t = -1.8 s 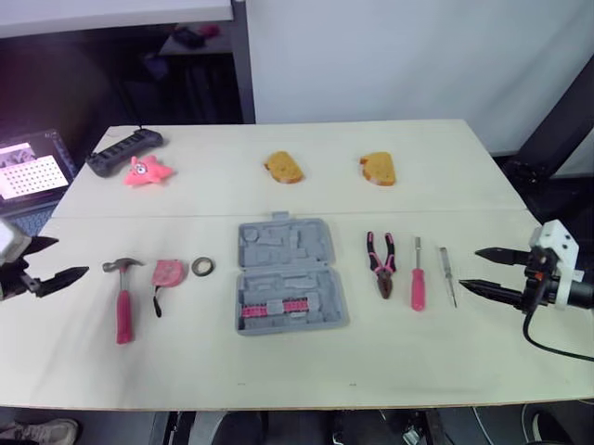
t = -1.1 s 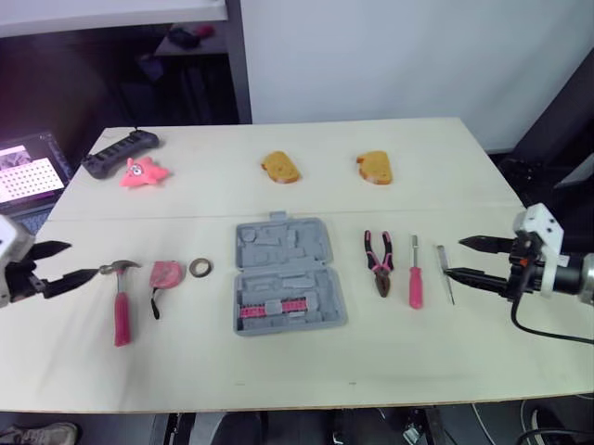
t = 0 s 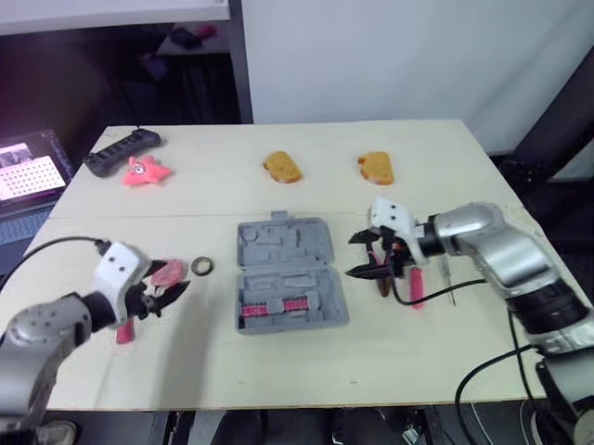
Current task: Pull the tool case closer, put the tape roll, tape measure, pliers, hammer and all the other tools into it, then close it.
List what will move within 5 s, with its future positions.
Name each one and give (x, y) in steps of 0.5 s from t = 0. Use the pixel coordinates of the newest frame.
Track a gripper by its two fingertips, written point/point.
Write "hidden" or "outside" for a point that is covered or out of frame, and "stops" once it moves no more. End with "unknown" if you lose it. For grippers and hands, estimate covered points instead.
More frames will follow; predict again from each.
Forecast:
grey plastic tool case: (289, 276) (289, 276) (288, 276) (289, 287) (291, 306) (295, 323) (298, 337) (298, 343) (298, 349) (298, 354) (298, 354)
left gripper: (168, 262)/(190, 282) (213, 269)/(217, 273) (234, 271)/(237, 273) (243, 277)/(247, 278) (244, 293)/(247, 295) (246, 310)/(248, 312) (248, 322)/(250, 325) (247, 328)/(250, 331) (246, 334)/(249, 336) (234, 332)/(239, 336) (177, 302)/(190, 316)
right gripper: (348, 242)/(345, 273) (338, 265)/(338, 269) (330, 262)/(328, 266) (330, 276)/(327, 279) (334, 294)/(332, 297) (341, 310)/(338, 312) (347, 322)/(346, 325) (349, 327)/(347, 330) (350, 331)/(348, 334) (358, 326)/(356, 331) (387, 289)/(385, 302)

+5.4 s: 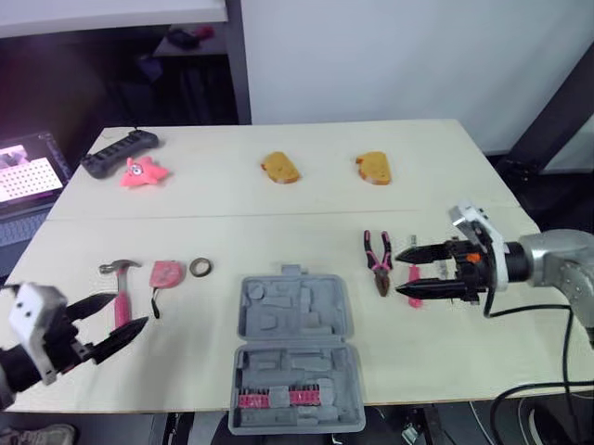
black tape roll: (202, 267) (202, 267) (202, 267) (203, 267) (205, 266) (207, 265) (208, 276) (208, 294) (208, 301) stops
left gripper: (118, 295)/(148, 318) (56, 339)/(100, 352) (105, 306)/(147, 319) (171, 268)/(202, 280) (189, 264)/(211, 273) (208, 261)/(220, 266) (216, 273)/(224, 276) (217, 291)/(227, 297) (215, 299)/(231, 312) (208, 298)/(226, 316) (203, 294)/(218, 313)
right gripper: (394, 258)/(394, 289) (361, 233)/(366, 267) (359, 227)/(362, 262) (372, 228)/(368, 264) (375, 226)/(371, 262) (379, 224)/(373, 260) (381, 226)/(374, 262) (380, 232)/(372, 268) (373, 241)/(365, 277) (366, 249)/(356, 284) (362, 250)/(350, 285)

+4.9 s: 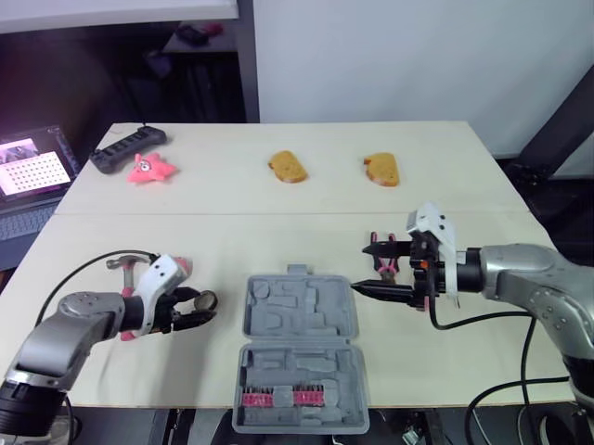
black tape roll: (206, 300) (206, 300) (208, 294) (233, 285) (255, 285) (260, 288) stops
left gripper: (201, 294)/(217, 313) (207, 297)/(220, 312) (214, 294)/(222, 303) (238, 288)/(244, 294) (260, 286)/(265, 294) (266, 289)/(270, 299) (266, 280)/(272, 298) (269, 276)/(275, 295) (274, 282)/(278, 294) (259, 275)/(265, 286) (221, 244)/(231, 261)
right gripper: (362, 250)/(350, 286) (361, 250)/(350, 285) (362, 250)/(350, 284) (365, 250)/(352, 285) (370, 251)/(355, 286) (373, 251)/(357, 285) (374, 251)/(358, 285) (375, 251)/(360, 285) (377, 250)/(362, 286) (386, 256)/(371, 291) (405, 267)/(391, 301)

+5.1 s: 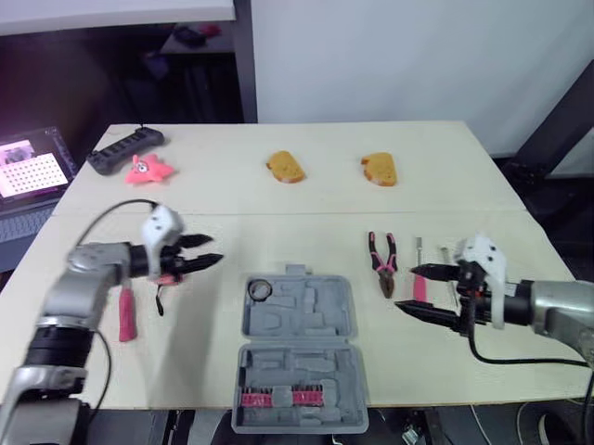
pink tape measure: (173, 272) (173, 272) (166, 276) (167, 275) (171, 273) (173, 272) (173, 272) (177, 269) (188, 288) (195, 326) (196, 343)
left gripper: (213, 238)/(224, 256) (60, 271)/(95, 288) (35, 278)/(73, 291) (76, 280)/(111, 288) (126, 285)/(156, 285) (159, 287)/(188, 282) (160, 291)/(190, 285) (167, 287)/(182, 284) (187, 304)/(192, 303) (190, 346)/(195, 345) (163, 349)/(176, 364)
right gripper: (409, 270)/(394, 303) (512, 291)/(484, 314) (500, 267)/(473, 287) (446, 242)/(427, 269) (389, 219)/(378, 255) (362, 205)/(355, 246) (371, 206)/(362, 247) (373, 207)/(365, 248) (368, 212)/(361, 253) (356, 217)/(351, 258) (349, 217)/(345, 259)

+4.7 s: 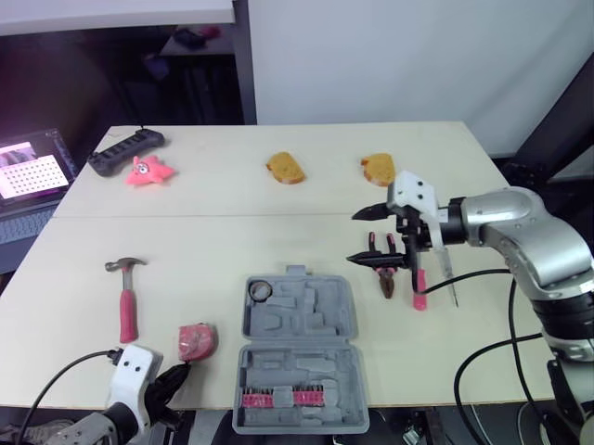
pink tape measure: (196, 343) (196, 343) (192, 346) (191, 347) (193, 341) (213, 319) (251, 292) (267, 292) (274, 285) (335, 319) (374, 347)
left gripper: (186, 364)/(190, 364) (148, 338)/(167, 364) (176, 320)/(183, 363) (196, 324)/(198, 368) (197, 321)/(201, 360) (213, 299)/(218, 337) (252, 271)/(257, 311) (269, 271)/(273, 312) (261, 264)/(265, 312) (247, 280)/(252, 333) (241, 291)/(244, 347)
right gripper: (351, 218)/(346, 259) (348, 217)/(344, 259) (351, 234)/(349, 276) (360, 232)/(358, 275) (358, 235)/(354, 278) (335, 258)/(328, 290) (291, 290)/(279, 294) (278, 291)/(274, 284) (283, 285)/(280, 279) (344, 316)/(341, 313) (382, 341)/(379, 338)

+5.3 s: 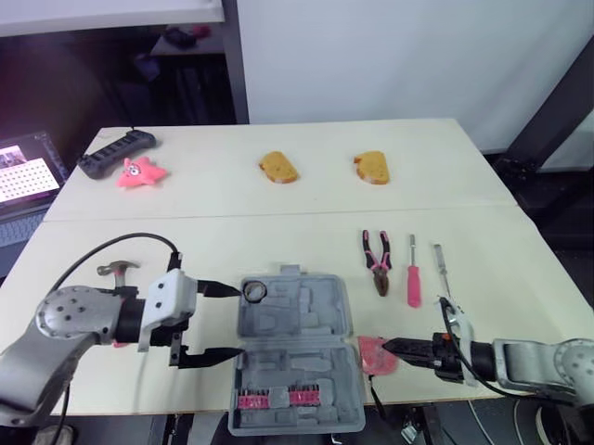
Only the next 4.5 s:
pink tape measure: (377, 358) (379, 358) (379, 358) (380, 334) (381, 311) (338, 290) (326, 288) (321, 290) stops
left gripper: (242, 294)/(244, 350) (242, 302)/(240, 361) (237, 311)/(235, 370) (231, 307)/(232, 364) (225, 304)/(228, 358) (220, 306)/(228, 358) (217, 307)/(227, 358) (215, 308)/(225, 359) (216, 302)/(225, 353) (217, 295)/(226, 346)
right gripper: (383, 349)/(381, 345) (432, 294)/(414, 330) (382, 331)/(383, 380) (383, 312)/(378, 353) (384, 293)/(373, 325) (340, 274)/(335, 306) (327, 272)/(325, 303) (321, 275)/(322, 303) (314, 281)/(316, 299) (308, 287)/(309, 295)

